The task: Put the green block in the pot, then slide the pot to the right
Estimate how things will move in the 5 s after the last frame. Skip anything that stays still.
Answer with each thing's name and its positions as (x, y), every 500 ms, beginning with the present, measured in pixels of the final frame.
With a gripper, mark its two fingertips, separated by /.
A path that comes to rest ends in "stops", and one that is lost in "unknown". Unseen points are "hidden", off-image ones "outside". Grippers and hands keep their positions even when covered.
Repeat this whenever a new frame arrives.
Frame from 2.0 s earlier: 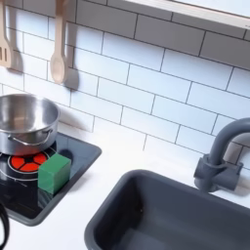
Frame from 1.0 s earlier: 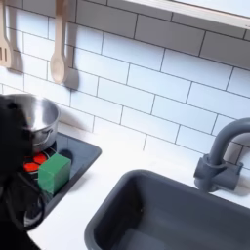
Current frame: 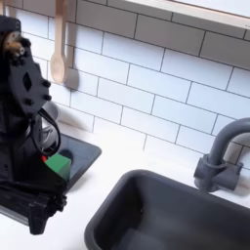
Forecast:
green block: (54, 174) (54, 174) (54, 174) (54, 174) (54, 174) (54, 174) (54, 174) (54, 174) (54, 175) (54, 173) (53, 150)
black robot gripper: (0, 213)/(37, 233) (8, 193)/(47, 211) (15, 173)/(57, 189) (23, 157)/(65, 171) (29, 157)/(66, 169) (31, 163)/(68, 175) (33, 173)/(71, 185) (35, 177)/(71, 189) (41, 179)/(66, 189) (42, 177)/(67, 186) (40, 153)/(66, 162)

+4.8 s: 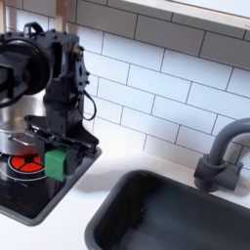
green block: (57, 162) (46, 132) (34, 103) (21, 93) (8, 95) (15, 97) (18, 114) (15, 124) (15, 126) (16, 128) (25, 136)
steel pot: (24, 124) (24, 124) (24, 124) (24, 124) (24, 124) (24, 124) (24, 124) (24, 124) (24, 124) (25, 126) (33, 135)
black robot gripper: (45, 165)/(70, 174) (33, 135)/(59, 144) (21, 106)/(47, 115) (10, 95)/(34, 104) (0, 98)/(20, 106) (4, 98)/(26, 107) (7, 98)/(31, 109) (5, 98)/(36, 112) (6, 104)/(38, 120) (8, 116)/(40, 131) (18, 129)/(49, 143)

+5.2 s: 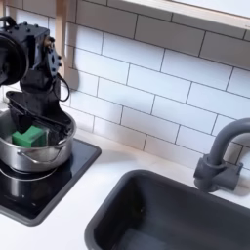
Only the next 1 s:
green block: (29, 140) (36, 148) (39, 153)
steel pot: (36, 139) (43, 147) (45, 152)
black robot gripper: (22, 133)/(54, 148) (34, 141)/(66, 156) (40, 146)/(73, 161)

